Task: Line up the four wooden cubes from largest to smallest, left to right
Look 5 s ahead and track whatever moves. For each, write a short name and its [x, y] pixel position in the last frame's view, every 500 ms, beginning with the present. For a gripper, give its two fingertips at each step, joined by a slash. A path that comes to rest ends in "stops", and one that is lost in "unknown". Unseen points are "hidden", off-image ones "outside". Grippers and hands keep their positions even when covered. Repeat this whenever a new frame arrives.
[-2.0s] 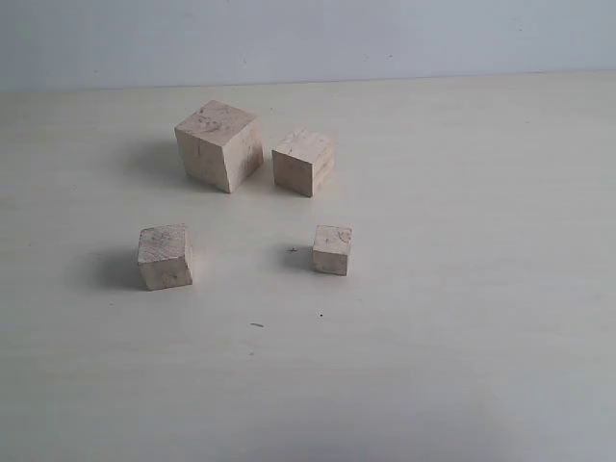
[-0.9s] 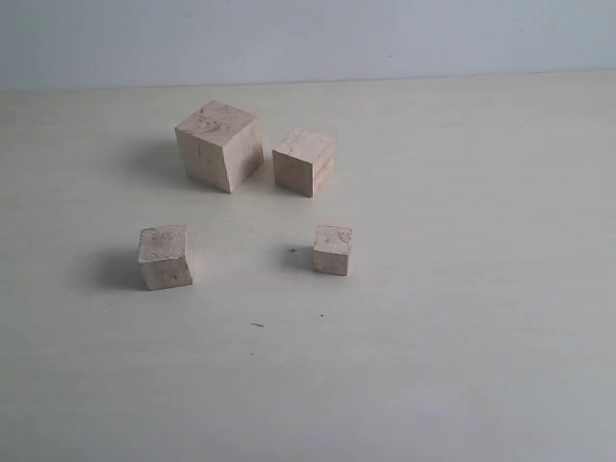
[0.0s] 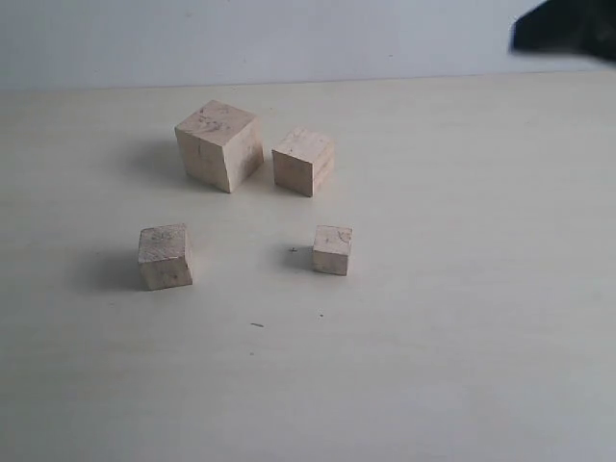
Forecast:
largest wooden cube: [219, 145] [219, 145] [219, 145] [219, 145] [219, 145] [215, 145] [190, 142] [104, 184] [74, 233] [115, 229] [155, 224]
third-largest wooden cube: [165, 257] [165, 257] [165, 257] [165, 257] [165, 257] [165, 257] [165, 257] [165, 257] [182, 253] [211, 247] [241, 240]
robot's right gripper: [510, 45]/[511, 46] [386, 144]/[386, 144] [232, 75]/[293, 43] [204, 111]/[257, 79] [204, 131]/[250, 95] [196, 143]/[243, 97] [189, 160]/[224, 126] [64, 203]/[89, 145] [99, 270]/[114, 212] [182, 225]/[194, 180] [149, 247]/[164, 200]

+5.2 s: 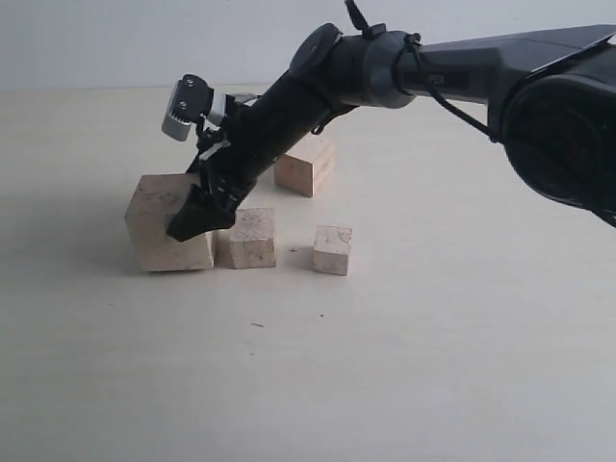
largest wooden cube: [171, 222] [190, 225] [173, 228] [178, 225] [183, 221] [185, 219] [186, 219] [190, 217] stops
robot's right gripper: [172, 237]/[187, 192] [194, 239]/[203, 196] [177, 242]/[189, 198] [175, 241]/[193, 199] [180, 240]/[199, 197] [181, 238]/[202, 185] [191, 240]/[209, 186] [197, 225]/[212, 169] [175, 176]/[205, 125] [265, 136]/[292, 111] [268, 198]/[282, 188]

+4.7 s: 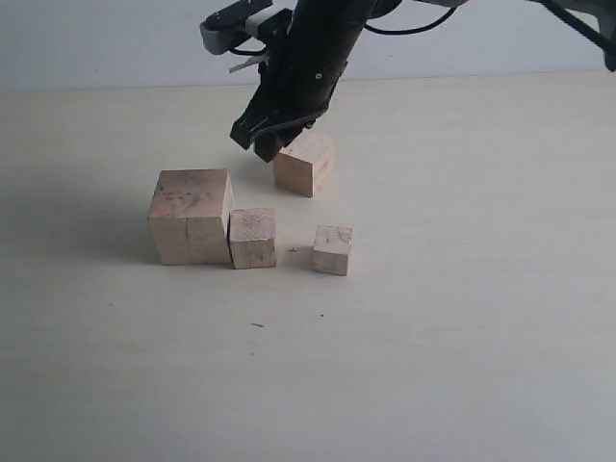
second-largest wooden cube: [303, 162] [303, 162] hidden hidden [303, 162] [318, 145] [326, 136] [326, 136] [326, 136] [341, 142] [304, 129]
third-largest wooden cube: [252, 238] [252, 238] [252, 238] [252, 238] [257, 199] [257, 186] [257, 178] stops
robot's right gripper: [259, 156]/[278, 142] [254, 215]/[269, 206] [245, 263]/[262, 257] [239, 270]/[256, 265] [239, 224]/[255, 217] [300, 156]/[316, 149] [316, 88]/[344, 71] [287, 122]/[352, 100] [294, 120]/[359, 120] [316, 128]/[362, 126] [298, 91]/[337, 64]

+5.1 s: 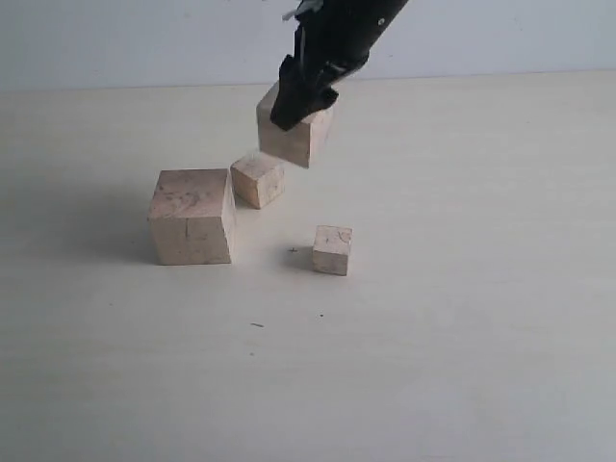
second-largest wooden cube: [294, 125] [272, 196] [273, 216] [268, 202] [265, 194] [266, 213] [265, 224] [265, 224] [265, 224] [262, 224] [257, 223]
robot's right gripper: [278, 123]/[301, 88] [267, 210]/[268, 173] [267, 232]/[268, 196] [257, 235]/[259, 199] [254, 185]/[263, 149] [259, 218]/[270, 186] [255, 229]/[264, 195] [252, 219]/[264, 176] [308, 192]/[320, 161] [301, 221]/[315, 193] [290, 224]/[306, 197]

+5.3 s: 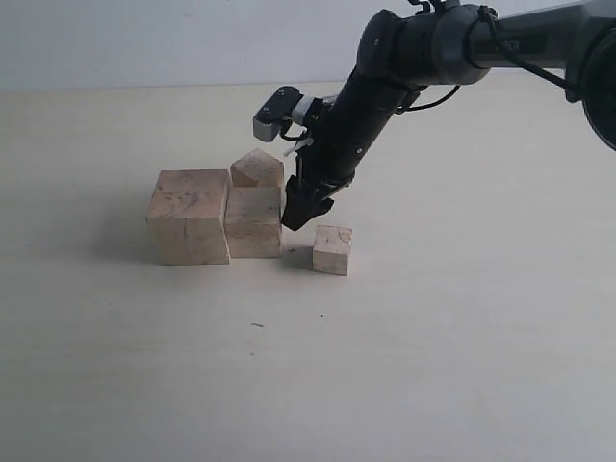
third-largest wooden cube: [257, 178] [257, 178] [257, 178] [257, 178] [257, 178] [257, 178] [259, 177] [285, 129] [315, 122] [320, 175] [310, 210]
robot's right gripper: [287, 226]/[303, 200] [300, 213]/[316, 186] [270, 134]/[298, 111] [251, 146]/[289, 123] [232, 152]/[269, 124] [234, 170]/[272, 144] [236, 174]/[272, 148] [247, 167]/[274, 145] [337, 112]/[359, 87] [312, 179]/[317, 148] [308, 231]/[303, 198]

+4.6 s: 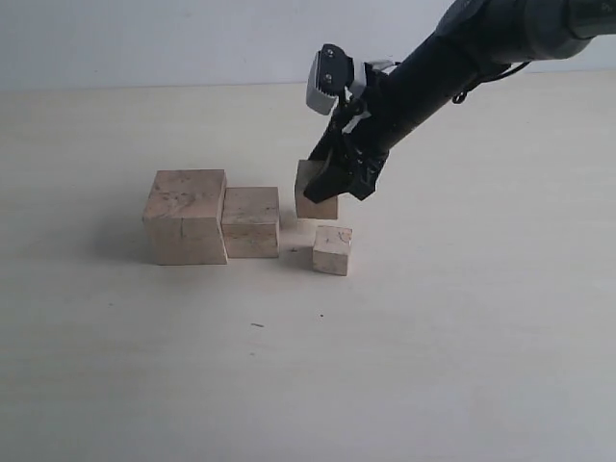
third-largest wooden cube: [316, 190] [308, 216] [306, 220] [302, 220] stops
robot's right gripper: [309, 197]/[314, 167] [303, 225]/[299, 192] [301, 229]/[298, 197] [295, 224]/[294, 192] [293, 224]/[294, 192] [300, 191]/[305, 160] [346, 175]/[350, 172] [353, 211]/[353, 211] [345, 258]/[347, 258] [308, 258]/[369, 252] [295, 242]/[359, 241]

